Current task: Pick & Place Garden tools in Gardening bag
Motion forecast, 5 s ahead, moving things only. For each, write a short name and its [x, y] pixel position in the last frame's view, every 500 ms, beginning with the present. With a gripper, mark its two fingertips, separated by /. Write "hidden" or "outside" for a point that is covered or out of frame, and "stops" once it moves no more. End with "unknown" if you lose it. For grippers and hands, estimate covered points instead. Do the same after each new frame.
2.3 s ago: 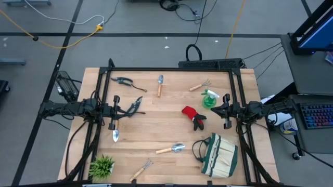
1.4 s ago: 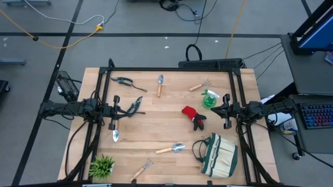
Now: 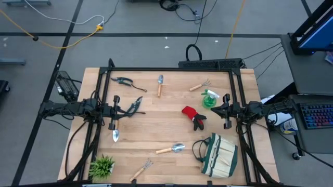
robot's right gripper: [210, 111]/[210, 111] [210, 111]/[210, 110] [213, 108]/[213, 108] [214, 115]/[213, 111] [211, 124]/[208, 118] [202, 139]/[197, 133] [197, 152]/[192, 147] [203, 155]/[198, 151] [208, 154]/[204, 149] [211, 153]/[207, 149] [215, 155]/[211, 152]

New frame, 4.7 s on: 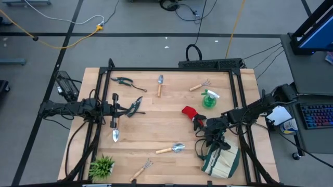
cream and green gardening bag: [221, 156] [222, 159] [224, 162] [226, 164] [216, 163] [203, 157] [196, 152] [188, 145] [180, 131] [171, 116] [167, 112]
robot's right gripper: [211, 153]/[207, 148] [217, 157]/[213, 154] [219, 158]/[218, 157] [217, 158]/[217, 158] [210, 159]/[210, 159] [208, 155]/[208, 155] [207, 150]/[207, 150] [196, 135]/[196, 135] [183, 116]/[183, 116] [169, 109]/[169, 109] [169, 106]/[169, 106]

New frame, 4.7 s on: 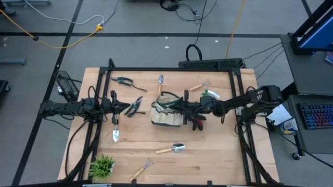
cream and green gardening bag: [167, 110] [168, 112] [168, 115] [168, 118] [169, 122] stops
robot's right gripper: [169, 106]/[169, 106] [169, 108]/[169, 108] [169, 114]/[169, 114] [171, 124]/[171, 124] [172, 126]/[172, 125] [172, 128]/[171, 124] [172, 133]/[171, 129] [175, 141]/[174, 138] [180, 147]/[179, 144] [180, 152]/[178, 149] [180, 149]/[178, 146]

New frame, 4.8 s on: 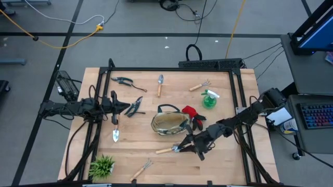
robot's left gripper: [131, 105]/[131, 106] [131, 105]/[131, 106] [131, 105]/[131, 106] [131, 105]/[131, 106] [131, 105]/[131, 106] [131, 105]/[131, 106] [130, 104]/[130, 106] [129, 100]/[129, 105] [135, 96]/[137, 102] [139, 91]/[141, 96] [136, 83]/[138, 88]
robot's right gripper: [179, 152]/[178, 149] [177, 133]/[177, 129] [175, 129]/[175, 126] [178, 135]/[177, 131] [181, 141]/[179, 137] [180, 142]/[178, 136] stops

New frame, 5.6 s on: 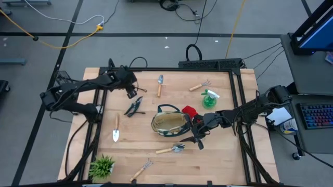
dark green pruning shears: [123, 81] [123, 81] [123, 81] [123, 82] [123, 82] [124, 82] [124, 84] [123, 85] [127, 85] [131, 85] [135, 86]
robot's left gripper: [131, 82]/[134, 86] [127, 83]/[129, 87] [128, 83]/[130, 87] [130, 81]/[132, 86] [128, 81]/[131, 85] [128, 81]/[131, 85] [130, 81]/[132, 84] [131, 82]/[132, 83] [137, 80]/[137, 81] [139, 81]/[140, 82] [144, 84]/[145, 85]

